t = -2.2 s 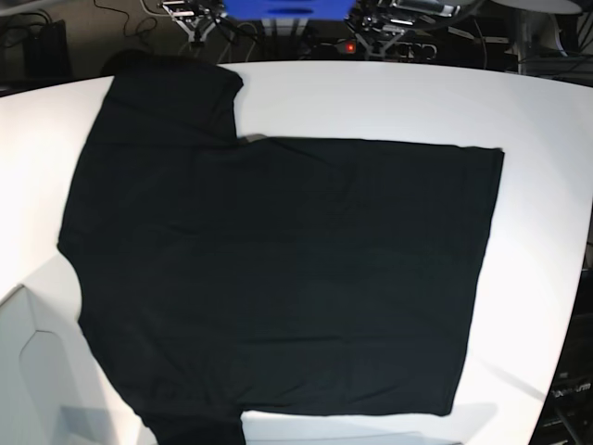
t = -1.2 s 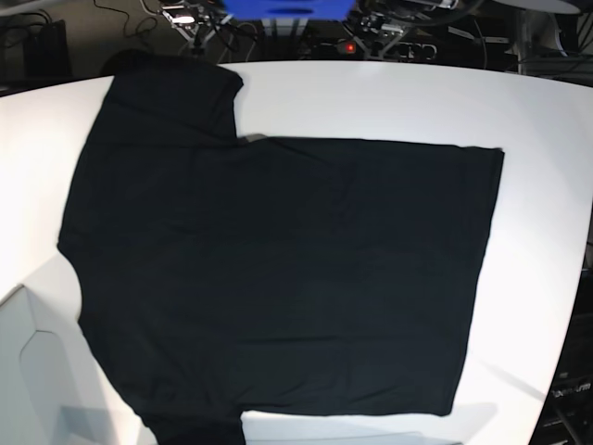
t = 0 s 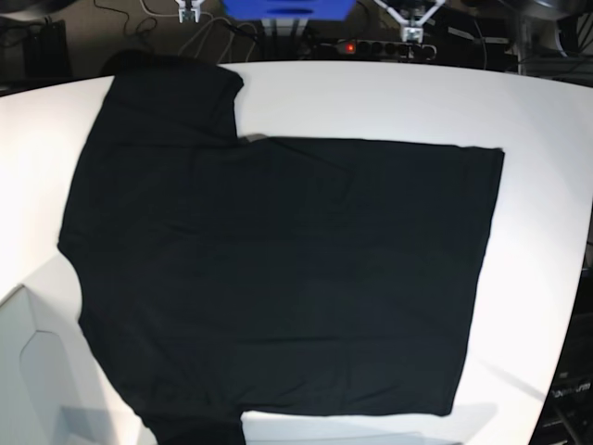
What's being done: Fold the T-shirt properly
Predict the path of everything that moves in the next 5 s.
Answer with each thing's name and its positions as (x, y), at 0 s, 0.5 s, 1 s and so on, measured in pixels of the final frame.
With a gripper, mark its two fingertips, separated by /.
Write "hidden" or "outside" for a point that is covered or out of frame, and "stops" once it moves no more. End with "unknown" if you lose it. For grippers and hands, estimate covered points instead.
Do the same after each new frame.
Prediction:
robot's left gripper: (400, 11)/(400, 11) (418, 22)/(418, 22) (469, 82)/(450, 80) (517, 145)/(488, 149) (514, 153)/(489, 161) (499, 156)/(486, 159) (491, 155)/(490, 155) (491, 155)/(490, 155) (491, 153)/(490, 153) (486, 146)/(485, 146) (501, 162)/(501, 162)
robot's right gripper: outside (174, 5)/(172, 5) (143, 56)/(141, 56) (146, 84)/(125, 84) (146, 85)/(124, 86) (135, 86)/(113, 85) (118, 99)/(89, 98) (121, 103)/(93, 101) (117, 109)/(98, 108) (106, 112)/(104, 112) (95, 148)/(94, 148)

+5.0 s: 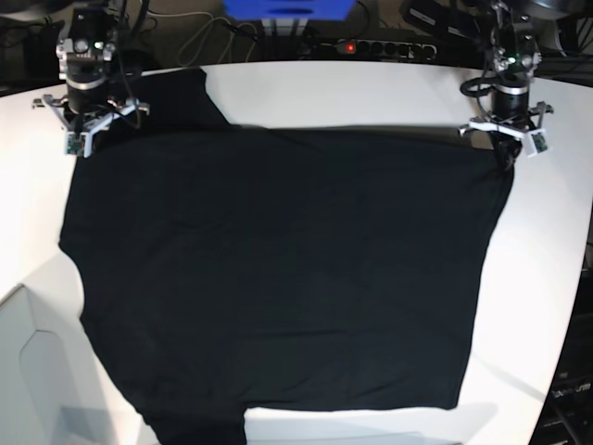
black T-shirt: (265, 261) (265, 296) (268, 308) (271, 317) (271, 319) (271, 319) (271, 319) (271, 319) (271, 319) (271, 314) (274, 306)
robot's left gripper: (501, 162)/(501, 162) (510, 213)/(509, 213) (498, 259)/(497, 260) (502, 273)/(501, 273) (502, 279)/(501, 279) (502, 277)/(479, 287) (509, 234)/(488, 246) (493, 242)/(472, 252) (479, 247)/(477, 248) (478, 238)/(476, 239) (478, 222)/(476, 223)
robot's right gripper: (95, 148)/(94, 148) (80, 223)/(79, 222) (79, 283)/(77, 283) (86, 316)/(84, 315) (97, 321)/(95, 320) (105, 319)/(84, 314) (98, 302)/(71, 298) (72, 279)/(45, 273) (76, 249)/(51, 243) (81, 235)/(77, 235) (67, 246)/(64, 246)

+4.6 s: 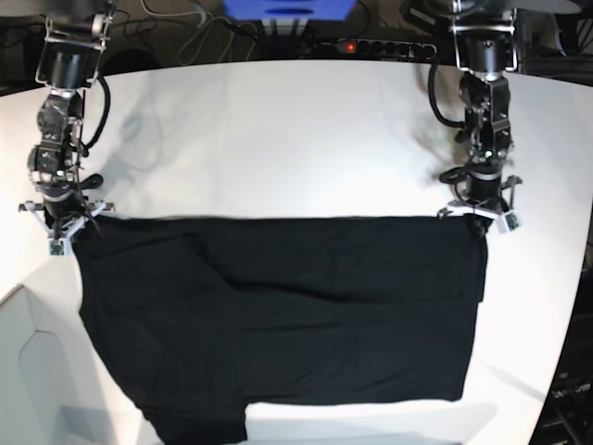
black T-shirt: (271, 312) (274, 305) (277, 298) (274, 310) (277, 292) (276, 257) (270, 224) (267, 209) stops
robot's left gripper: (477, 233)/(475, 234) (491, 226)/(490, 226) (506, 238)/(505, 239) (507, 295)/(505, 296) (506, 225)/(505, 226) (497, 170)/(496, 171) (484, 124)/(483, 125) (484, 105)/(483, 106) (489, 98)/(476, 102) (537, 127)/(508, 140) (555, 205)/(529, 225)
robot's right gripper: (81, 233)/(78, 233) (61, 243)/(58, 243) (55, 266)/(52, 267) (63, 334)/(59, 334) (69, 245)/(65, 246) (71, 170)/(68, 171) (61, 140)/(58, 141) (52, 132)/(48, 133) (54, 132)/(45, 134) (45, 165)/(18, 168) (87, 265)/(60, 267)

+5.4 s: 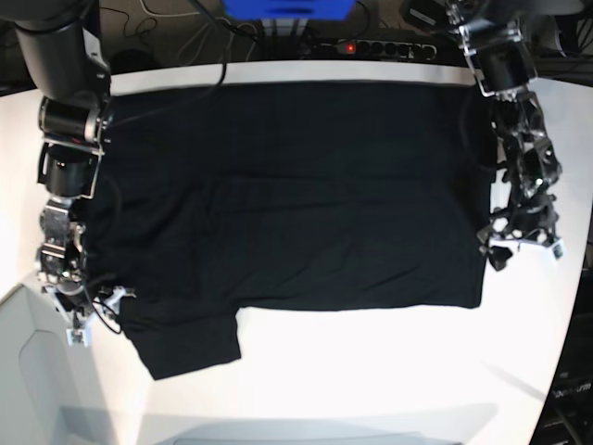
black T-shirt: (266, 207) (266, 207) (266, 207) (266, 207) (266, 206) (269, 201) (267, 188) (265, 174) stops
robot's left gripper: (525, 248)/(497, 266) (499, 281)/(468, 294) (486, 290)/(454, 299) (464, 293)/(461, 294) (458, 289)/(457, 289) (482, 291)/(481, 291) (494, 236)/(493, 236) (483, 203)/(482, 203) (496, 196)/(472, 202) (519, 200)/(497, 211) (504, 207)/(481, 218)
robot's right gripper: (115, 313)/(91, 312) (119, 296)/(97, 293) (120, 291)/(97, 289) (120, 291)/(111, 291) (118, 292)/(115, 292) (94, 303)/(91, 303) (90, 253)/(87, 253) (96, 226)/(93, 226) (106, 228)/(81, 234) (109, 234)/(83, 239) (109, 233)/(84, 238)

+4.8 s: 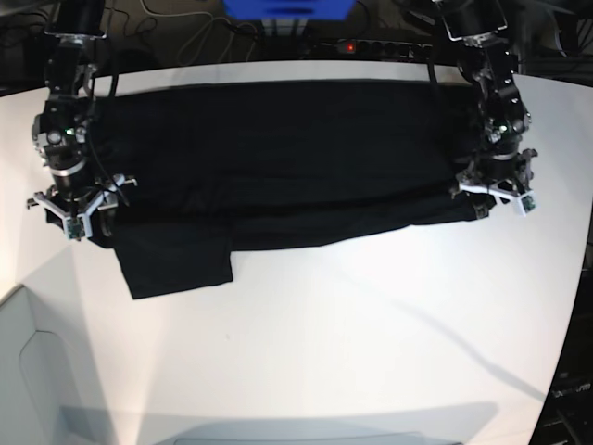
black T-shirt: (264, 171) (265, 171) (265, 171) (266, 171) (266, 171) (265, 172) (267, 171) (269, 163) (265, 158) (265, 154) (265, 153)
robot's left gripper: (503, 204)/(480, 215) (494, 209)/(487, 212) (499, 225)/(498, 225) (502, 227)/(501, 227) (502, 226)/(501, 226) (502, 225)/(501, 225) (510, 231)/(509, 231) (518, 216)/(517, 217) (520, 198)/(518, 198) (518, 192)/(517, 192) (507, 183)/(506, 183)
robot's right gripper: (109, 233)/(83, 238) (109, 238)/(83, 243) (102, 271)/(72, 276) (118, 267)/(88, 273) (139, 261)/(112, 267) (131, 265)/(129, 265) (121, 278)/(119, 279) (97, 232)/(95, 232) (123, 156)/(121, 157) (72, 162)/(70, 163) (94, 154)/(92, 154)

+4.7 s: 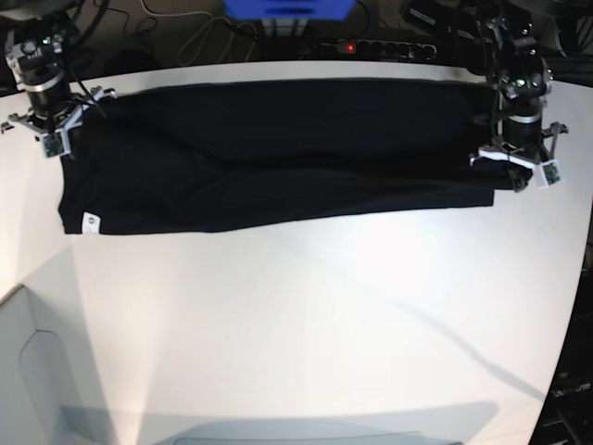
robot's left gripper: (518, 189)/(517, 189) (508, 185)/(507, 185) (509, 185)/(508, 185) (508, 185)/(507, 185) (510, 186)/(509, 186) (507, 168)/(506, 169) (504, 151)/(503, 152) (500, 135)/(499, 136) (499, 134)/(497, 135) (506, 128)/(490, 132) (518, 132)/(483, 139)
robot's right gripper: (75, 155)/(73, 156) (98, 171)/(85, 174) (107, 174)/(83, 179) (98, 175)/(95, 175) (84, 181)/(82, 181) (77, 162)/(74, 163) (73, 166)/(71, 166) (73, 164)/(71, 165) (82, 162)/(57, 169) (120, 152)/(96, 161) (120, 153)/(95, 161)

